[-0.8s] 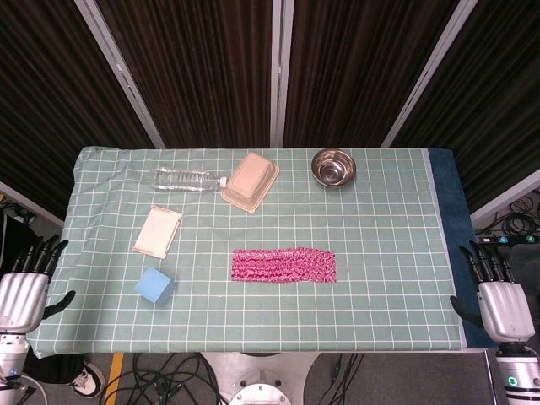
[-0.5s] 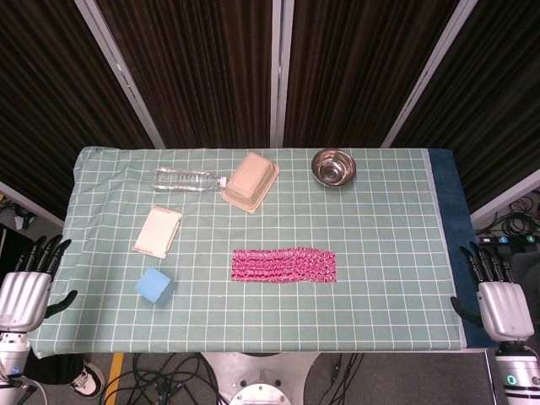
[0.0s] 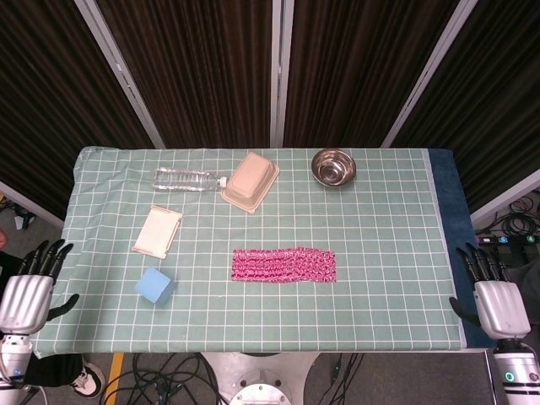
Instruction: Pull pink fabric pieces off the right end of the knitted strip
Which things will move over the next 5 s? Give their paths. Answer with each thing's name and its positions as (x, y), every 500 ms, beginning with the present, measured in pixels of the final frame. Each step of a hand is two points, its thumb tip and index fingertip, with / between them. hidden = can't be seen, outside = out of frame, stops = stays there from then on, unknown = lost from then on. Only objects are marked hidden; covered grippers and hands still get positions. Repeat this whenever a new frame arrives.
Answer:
pink patterned piece: (326, 267) (326, 267) (326, 267) (326, 267) (326, 267) (326, 267) (333, 266) (351, 265) (369, 266) (375, 269) (375, 270)
left robot hand: (78, 295)/(72, 245) (76, 296)/(70, 245) (72, 296)/(65, 245) (66, 296)/(58, 245) (61, 295)/(52, 244) (57, 295)/(47, 244) (57, 295)/(47, 244) (60, 296)/(51, 244) (63, 296)/(55, 245) (62, 296)/(53, 244) (56, 295)/(46, 244)
right robot hand: (451, 299)/(457, 248) (433, 297)/(424, 249) (407, 298)/(387, 254) (374, 300)/(352, 263) (353, 295)/(334, 264) (344, 293)/(326, 266) (350, 294)/(332, 266) (367, 295)/(350, 266) (384, 298)/(369, 268) (374, 291)/(357, 259) (352, 284)/(334, 253)

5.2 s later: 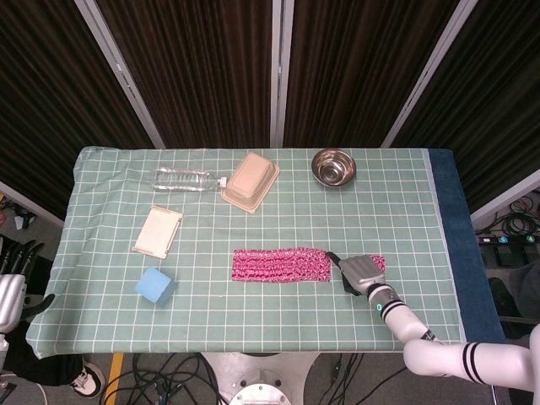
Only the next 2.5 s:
pink patterned piece: (321, 266) (321, 266) (325, 274) (331, 290) (336, 301) (337, 305)
right robot hand: (344, 283)/(327, 253) (341, 287)/(324, 260) (346, 293)/(329, 268) (353, 307)/(334, 283) (359, 318)/(340, 294) (361, 314)/(343, 294)

